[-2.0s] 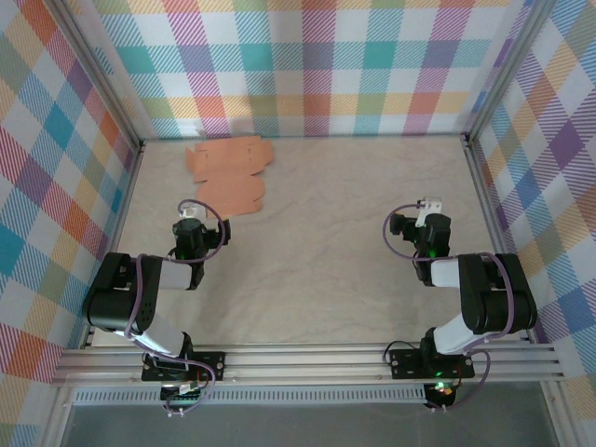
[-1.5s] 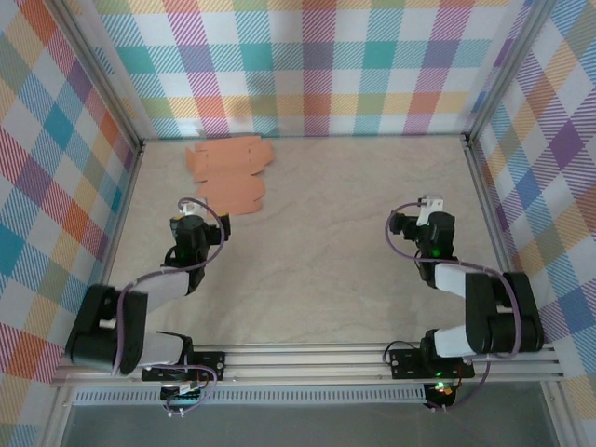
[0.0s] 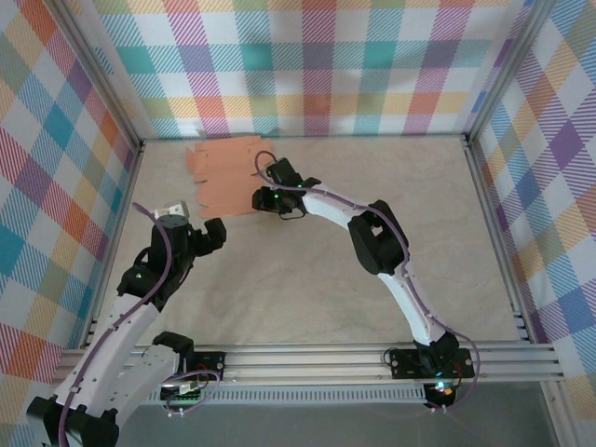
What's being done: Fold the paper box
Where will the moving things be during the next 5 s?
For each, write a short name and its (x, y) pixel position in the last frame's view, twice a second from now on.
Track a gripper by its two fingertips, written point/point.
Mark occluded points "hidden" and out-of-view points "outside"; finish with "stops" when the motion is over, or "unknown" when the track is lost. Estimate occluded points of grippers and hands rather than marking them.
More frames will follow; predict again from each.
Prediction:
salmon-pink paper box: (229, 175) (251, 192) (274, 209) (296, 226) (296, 226) (296, 226) (300, 234) (305, 243) stops
robot's left gripper: (182, 234)/(216, 223) (184, 237)/(217, 227) (188, 237)/(221, 227) (207, 233)/(237, 224) (253, 205)/(282, 199) (267, 203)/(294, 194) (256, 213)/(284, 204) (269, 210)/(298, 203) (283, 219)/(309, 209) (287, 225)/(300, 220) (285, 231)/(296, 227)
robot's right gripper: (256, 204)/(267, 205) (259, 204)/(259, 204) (283, 220)/(283, 220) (330, 259)/(330, 259) (336, 226)/(354, 233) (328, 209)/(339, 215) (328, 217)/(328, 217) (338, 234)/(339, 234) (347, 220)/(360, 227) (350, 219)/(356, 222) (350, 217)/(354, 219)

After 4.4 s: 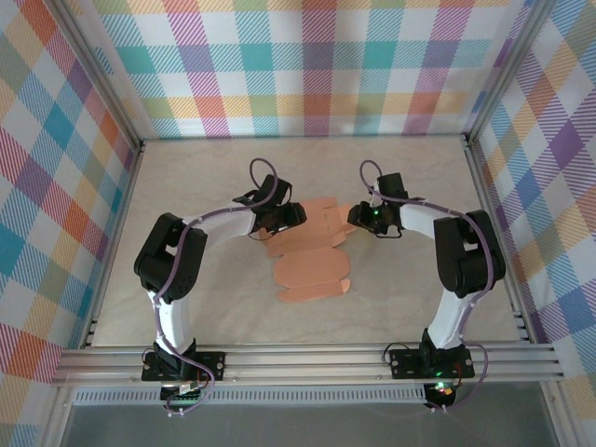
salmon-pink paper box: (308, 248) (308, 247) (309, 246) (309, 245) (308, 244) (308, 244) (307, 244) (306, 241) (305, 235) stops
robot's left gripper: (287, 224)/(301, 218) (285, 231)/(296, 227) (286, 231)/(296, 226) (289, 228)/(299, 223) (293, 220)/(304, 215) (286, 211)/(305, 203) (268, 237)/(289, 227) (282, 238)/(301, 227) (282, 233)/(300, 224) (284, 231)/(302, 223) (286, 230)/(304, 222)
robot's right gripper: (350, 220)/(358, 224) (351, 217)/(353, 218) (351, 232)/(363, 239) (337, 250)/(347, 256) (328, 257)/(338, 261) (349, 223)/(363, 229) (347, 212)/(357, 216) (352, 246)/(359, 250) (360, 226)/(376, 234) (341, 203)/(351, 207) (343, 209)/(344, 209)

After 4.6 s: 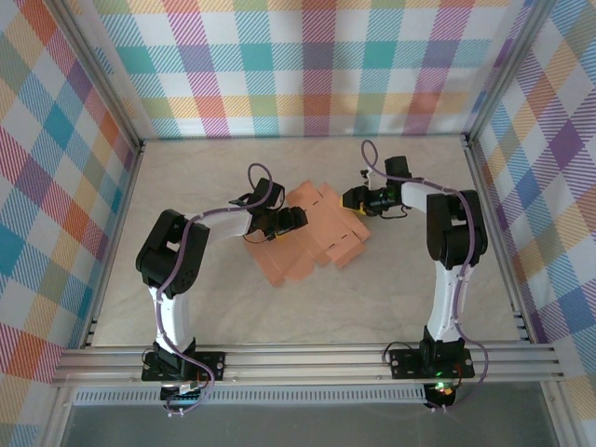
salmon-pink paper box: (306, 233) (306, 232) (305, 230) (302, 228) (300, 226) (303, 226) (308, 224) (313, 221) (311, 223) (307, 228) (304, 233)
robot's left gripper: (284, 231)/(303, 223) (286, 229)/(305, 221) (259, 224)/(286, 213) (242, 234)/(268, 220) (234, 236)/(260, 222) (235, 236)/(261, 222) (236, 235)/(262, 221) (237, 235)/(263, 221) (238, 235)/(263, 221) (239, 233)/(263, 219) (242, 194)/(264, 182)
robot's right gripper: (340, 205)/(349, 209) (344, 209)/(345, 209) (346, 212)/(346, 212) (336, 215)/(337, 214) (331, 214)/(331, 213) (338, 213)/(338, 212) (342, 215)/(342, 215) (342, 216)/(343, 216) (358, 215)/(358, 215) (346, 217)/(347, 216) (334, 208)/(334, 208)

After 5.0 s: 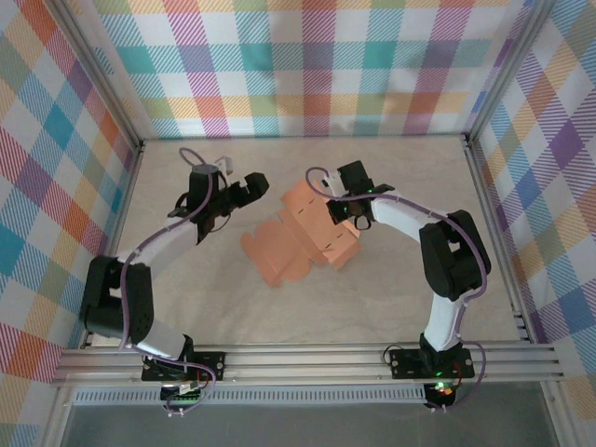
salmon-pink paper box: (304, 233) (307, 241) (310, 246) (312, 245) (313, 245) (313, 246) (311, 247) (308, 246) stops
robot's left gripper: (242, 193)/(264, 181) (256, 177)/(279, 175) (284, 171)/(293, 179) (296, 179)/(302, 182) (304, 191)/(308, 194) (313, 201)/(317, 204) (314, 199)/(321, 201) (304, 188)/(313, 189) (310, 201)/(318, 201) stops

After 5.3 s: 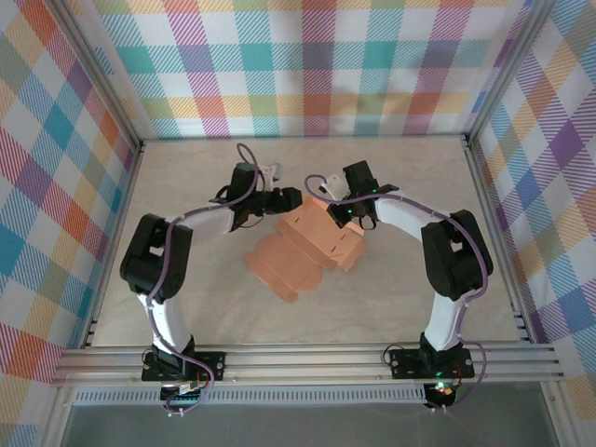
robot's left gripper: (292, 200)/(303, 198) (254, 224)/(272, 219) (264, 224)/(277, 221) (270, 224)/(280, 222) (274, 224)/(283, 223) (285, 230)/(295, 231) (297, 242)/(306, 243) (294, 236)/(305, 237) (298, 236)/(308, 237) (281, 222)/(299, 225) (238, 213)/(264, 208)

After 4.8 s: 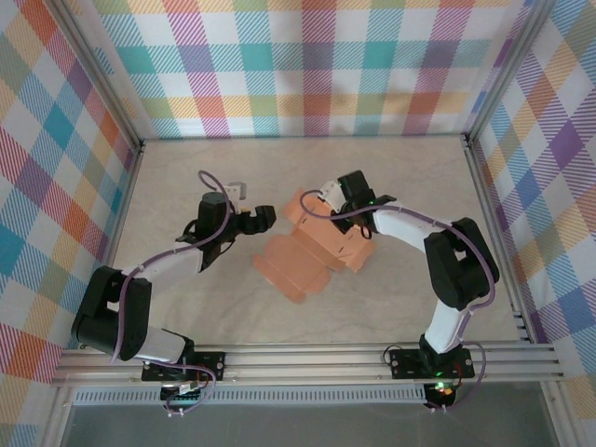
salmon-pink paper box: (315, 243) (311, 242) (314, 232) (308, 233) (294, 250) (292, 253) stops
robot's left gripper: (248, 211)/(273, 210) (233, 221)/(258, 212) (233, 222)/(256, 212) (224, 221)/(246, 208) (213, 225)/(234, 210) (217, 221)/(237, 206) (245, 211)/(258, 204) (250, 228)/(260, 224) (261, 233)/(271, 233) (266, 238)/(277, 240) (265, 239)/(278, 242)
robot's right gripper: (336, 213)/(336, 213) (333, 213)/(333, 213) (330, 200)/(330, 200) (316, 204)/(316, 203) (297, 223)/(297, 223) stops

